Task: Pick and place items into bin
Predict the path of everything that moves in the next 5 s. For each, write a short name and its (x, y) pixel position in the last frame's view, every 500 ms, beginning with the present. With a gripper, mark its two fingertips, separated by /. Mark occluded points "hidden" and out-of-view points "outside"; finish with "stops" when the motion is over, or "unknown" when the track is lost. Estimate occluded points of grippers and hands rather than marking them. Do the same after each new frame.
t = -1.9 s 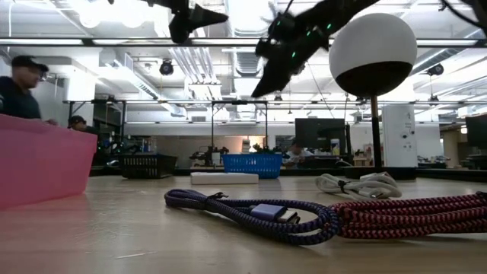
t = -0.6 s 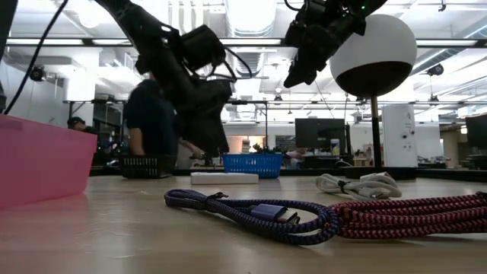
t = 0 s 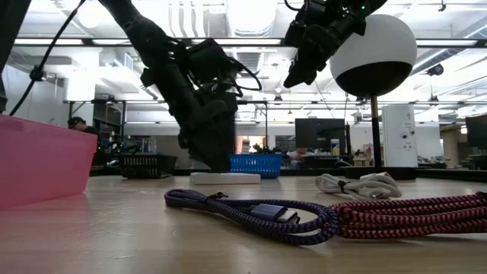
flat white box: (225, 178) (226, 178) (225, 178) (230, 179) (230, 179) (231, 170) (236, 126) (237, 109) (241, 108) (248, 127) (252, 139)
robot's left gripper: (221, 171)/(227, 168) (225, 168)/(230, 166) (226, 179)/(230, 180) (225, 191)/(228, 191) (223, 196)/(224, 196) (229, 175)/(230, 174) (238, 119)/(239, 119) (245, 94)/(245, 94) (239, 104)/(240, 104) (248, 126)/(248, 126) (252, 136)/(252, 137)
robot's right gripper: (285, 85)/(284, 87) (285, 84)/(284, 86) (284, 84)/(284, 86) (284, 84)/(284, 86) (284, 84)/(284, 86) (284, 84)/(284, 86) (291, 89)/(290, 91) (300, 84)/(300, 87) (306, 72)/(306, 74) (309, 75)/(309, 78) (309, 75)/(309, 78)

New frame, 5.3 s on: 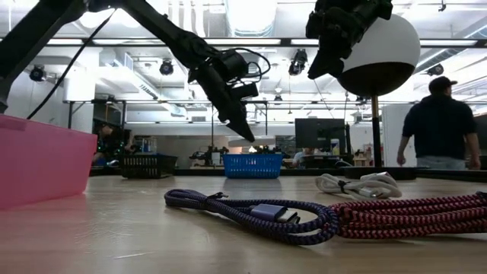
robot's left gripper: (251, 138)/(251, 138) (251, 138)/(251, 139) (251, 128)/(254, 127) (254, 86)/(258, 82) (250, 47)/(255, 36) (213, 49)/(219, 35) (196, 40)/(199, 23) stops
robot's right gripper: (309, 76)/(309, 78) (309, 75)/(309, 78) (309, 75)/(309, 78) (308, 74)/(308, 77) (305, 51)/(304, 55) (329, 92)/(329, 96) (339, 85)/(341, 89) (390, 90)/(400, 96) outside outside outside

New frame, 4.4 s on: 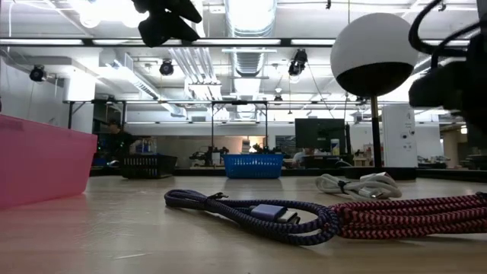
teal braided cable: hidden hidden hidden (421, 121) (321, 18) (311, 4) (309, 3) (306, 3) (260, 19) (203, 39) (104, 58)
robot's left gripper: (197, 37)/(199, 21) (197, 38)/(199, 22) (196, 40)/(198, 24) (193, 49)/(195, 33) (211, 22)/(212, 3) outside outside outside outside outside (128, 35)/(128, 35)
robot's right gripper: outside outside outside (412, 136)/(414, 137) (304, 16)/(305, 17) outside outside outside outside (305, 3)/(311, 14) (312, 13)/(316, 21)

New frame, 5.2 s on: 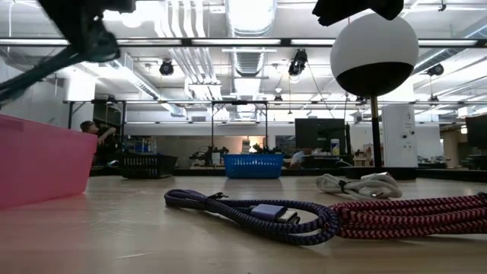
teal braided cable: (53, 65) (36, 111) (32, 122) hidden hidden hidden hidden hidden hidden hidden hidden
white coiled cable: (359, 186) (359, 186) (359, 186) (359, 186) (359, 186) (359, 186) (359, 186) (358, 186) (217, 17) (205, 9) (203, 7)
robot's left gripper: (86, 53)/(86, 53) (42, 115)/(42, 115) (28, 129)/(28, 129) (34, 126)/(26, 120) (78, 88)/(70, 81) (127, 77)/(124, 73) (129, 73)/(126, 69) (130, 74)/(127, 70) (180, 3)/outside outside outside
robot's right gripper: (316, 19)/(319, 25) (317, 23)/(321, 28) (317, 25)/(320, 30) (316, 27)/(319, 31) (315, 65)/(328, 76) (341, 139)/(364, 148) (347, 192)/(373, 196) (363, 198)/(368, 199) (218, 37)/(218, 38) (202, 7)/(202, 8) (201, 4)/(201, 4)

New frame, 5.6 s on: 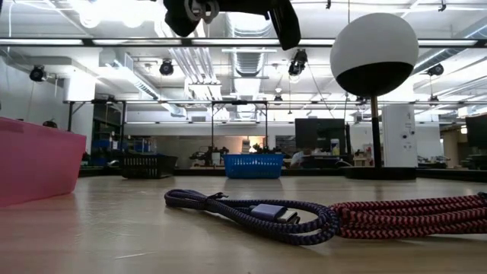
white coiled cable: (202, 5) (199, 5) (135, 53) (88, 75) (41, 96) hidden hidden hidden hidden hidden hidden
red braided cable: (419, 217) (419, 217) (419, 217) (419, 217) (419, 217) (419, 217) (419, 217) (419, 217) (419, 217) (419, 213) (399, 169)
robot's left gripper: outside outside (160, 34)/(159, 32) (36, 93)/(35, 92) (18, 99)/(14, 95) (25, 103)/(12, 86) (123, 53)/(110, 22) (127, 51)/(114, 20) (127, 51)/(114, 20) (126, 52)/(112, 21) (123, 57)/(109, 27)
robot's right gripper: (199, 3)/(199, 4) (196, 1)/(196, 2) (228, 60)/(234, 71) (245, 81)/(250, 89) (246, 83)/(250, 89) (246, 83)/(250, 90) (250, 74)/(258, 91) outside/(437, 139) outside outside outside

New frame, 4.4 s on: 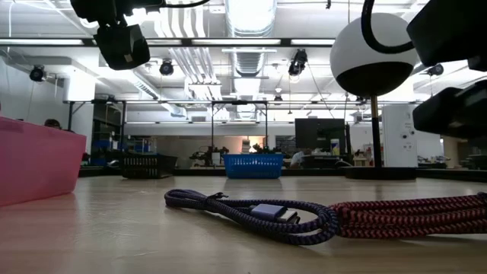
red braided cable: (419, 217) (410, 186) (343, 101) (248, 28) (231, 12) (231, 14) (223, 17) (190, 36) (159, 47) (101, 50) (23, 55)
robot's left gripper: (127, 51)/(113, 20) (123, 57)/(109, 27) (123, 57)/(110, 26) (177, 5)/outside outside outside outside (165, 22)/(165, 21) (150, 12)/(150, 10) (102, 27)/(101, 26) (1, 59)/(1, 58)
robot's right gripper: outside outside (470, 147)/(468, 148) (261, 48)/(262, 49) (239, 30)/(240, 31) (238, 28)/(238, 29) (238, 29)/(238, 29) (239, 43)/(240, 43) (238, 44)/(239, 47) (262, 74)/(270, 99) (269, 89)/(278, 112)

